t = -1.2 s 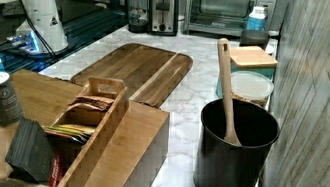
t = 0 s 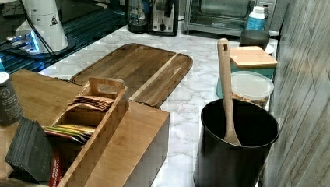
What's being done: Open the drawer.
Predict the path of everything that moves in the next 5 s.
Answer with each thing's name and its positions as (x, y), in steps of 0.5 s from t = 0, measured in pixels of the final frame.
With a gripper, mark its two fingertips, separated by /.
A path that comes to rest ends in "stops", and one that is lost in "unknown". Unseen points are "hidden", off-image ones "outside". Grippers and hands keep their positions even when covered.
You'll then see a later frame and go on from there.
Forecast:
wooden drawer: (72, 129) (72, 129) (72, 129) (72, 129) (72, 129) (72, 129) (72, 129) (78, 123) (84, 116) (100, 102) (115, 89)
black robot gripper: (146, 14)/(167, 11) (134, 33)/(155, 28) (122, 52)/(144, 45) (113, 74)/(135, 65) (107, 92)/(130, 80) (103, 99)/(126, 87) (100, 106)/(123, 95) (104, 99)/(128, 89) (109, 93)/(134, 83) (122, 80)/(145, 73) (134, 70)/(154, 65)

